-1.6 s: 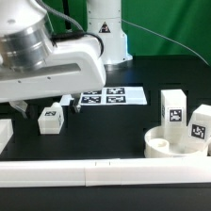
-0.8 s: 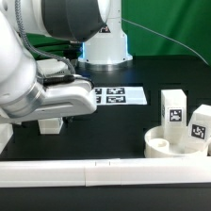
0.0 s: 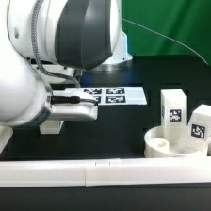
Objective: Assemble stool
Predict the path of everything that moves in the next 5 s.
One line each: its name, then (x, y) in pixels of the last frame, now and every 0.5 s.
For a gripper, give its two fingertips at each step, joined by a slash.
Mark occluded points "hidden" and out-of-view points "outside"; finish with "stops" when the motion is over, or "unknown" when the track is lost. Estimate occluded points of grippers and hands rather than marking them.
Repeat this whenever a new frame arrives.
white tagged stool leg: (51, 119) (51, 119) (50, 119) (57, 113) (73, 99) (90, 84) (105, 80) (121, 91) (142, 96) (163, 97) (170, 101)
gripper: (30, 116)/(64, 116) (32, 120)/(65, 120) (40, 121)/(57, 121) (40, 121)/(57, 121) (59, 90)/(78, 91) (73, 91)/(93, 92) (94, 73)/(117, 74) (117, 80)/(141, 82) (125, 86)/(149, 86) (161, 86)/(184, 84) (152, 94)/(175, 93)

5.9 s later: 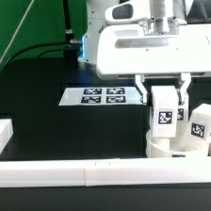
white tagged stool leg: (164, 114) (163, 118) (163, 117) (164, 117) (164, 117) (164, 117) (162, 118) (159, 119) stops
gripper: (153, 103)/(175, 103) (152, 108)/(173, 108) (152, 108)/(174, 107) (153, 107)/(175, 107) (153, 107)/(175, 107) (153, 107)/(175, 107) (153, 109)/(175, 109) (143, 110)/(184, 110) (143, 110)/(184, 110) (130, 97)/(174, 96) (133, 94)/(178, 89)

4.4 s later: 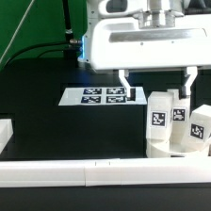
white tagged stool leg: (160, 118) (160, 118) (160, 118) (160, 118) (161, 118) (161, 118) (165, 120) (167, 123) (170, 125) (181, 127) (186, 128)
white tagged stool leg: (178, 115) (178, 115) (178, 115) (178, 115) (179, 115) (179, 115) (178, 115) (176, 116) (171, 115) (160, 116) (156, 116)
white tagged stool leg: (198, 129) (198, 129) (198, 129) (199, 129) (199, 129) (199, 129) (202, 129) (203, 129) (204, 127) (203, 120) (202, 118)
gripper: (137, 99)/(180, 98) (128, 94)/(174, 90) (138, 99)/(184, 95) (137, 107)/(179, 106) (144, 108)/(179, 107) (151, 107)/(172, 108) (155, 107)/(168, 111) (161, 108)/(163, 114) (171, 111)/(161, 116) (184, 111)/(170, 117) (183, 94)/(180, 103)

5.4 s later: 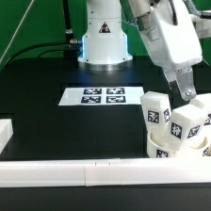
white tagged stool leg: (185, 129) (185, 129) (185, 129) (185, 129) (185, 129) (186, 130) (188, 130) (191, 131) (192, 131) (193, 130) (194, 130)
white tagged stool leg: (156, 116) (156, 116) (156, 116) (156, 116) (156, 116) (156, 116) (157, 121) (157, 128) stops
white tagged stool leg: (201, 117) (201, 117) (201, 117) (201, 117) (201, 117) (201, 117) (195, 116) (187, 115) (187, 115) (187, 115) (185, 116)
gripper: (179, 92)/(189, 97) (181, 93)/outside (163, 101)/(209, 96) (167, 116)/(206, 107) (167, 127)/(202, 116) (172, 127)/(199, 120) (178, 125)/(202, 125) (186, 123)/(205, 128) (190, 122)/(202, 128) (201, 122)/(195, 128) (206, 120)/(191, 131)

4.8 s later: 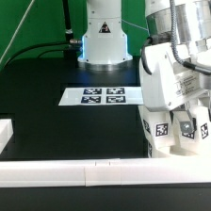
white tagged stool leg: (195, 130) (192, 130) (192, 130) (193, 130) (193, 130) (193, 130) (193, 130) (194, 129) (199, 129) (200, 130) (199, 131)
white tagged stool leg: (187, 115) (182, 116) (182, 116) (182, 116) (182, 116) (182, 116) (182, 116) (183, 116) (185, 115) (184, 115) (179, 115)
gripper: (204, 121)/(192, 129) (199, 109)/(194, 120) (192, 101)/outside (189, 98)/outside (183, 103)/outside (172, 116)/(209, 105) (182, 129)/outside (192, 131)/outside (193, 129)/outside (188, 128)/outside (191, 126)/(209, 133)

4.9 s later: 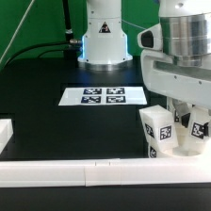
white tagged stool leg: (179, 115) (180, 115) (179, 116) (176, 116) (173, 115) stops
gripper: (191, 127)/(209, 133) (196, 125)/(205, 135) (200, 125)/(198, 134) (206, 123)/(200, 133) (207, 114)/(206, 130) (207, 95)/outside (197, 91)/outside (194, 95)/outside (199, 109)/outside (189, 120)/outside (187, 126)/outside

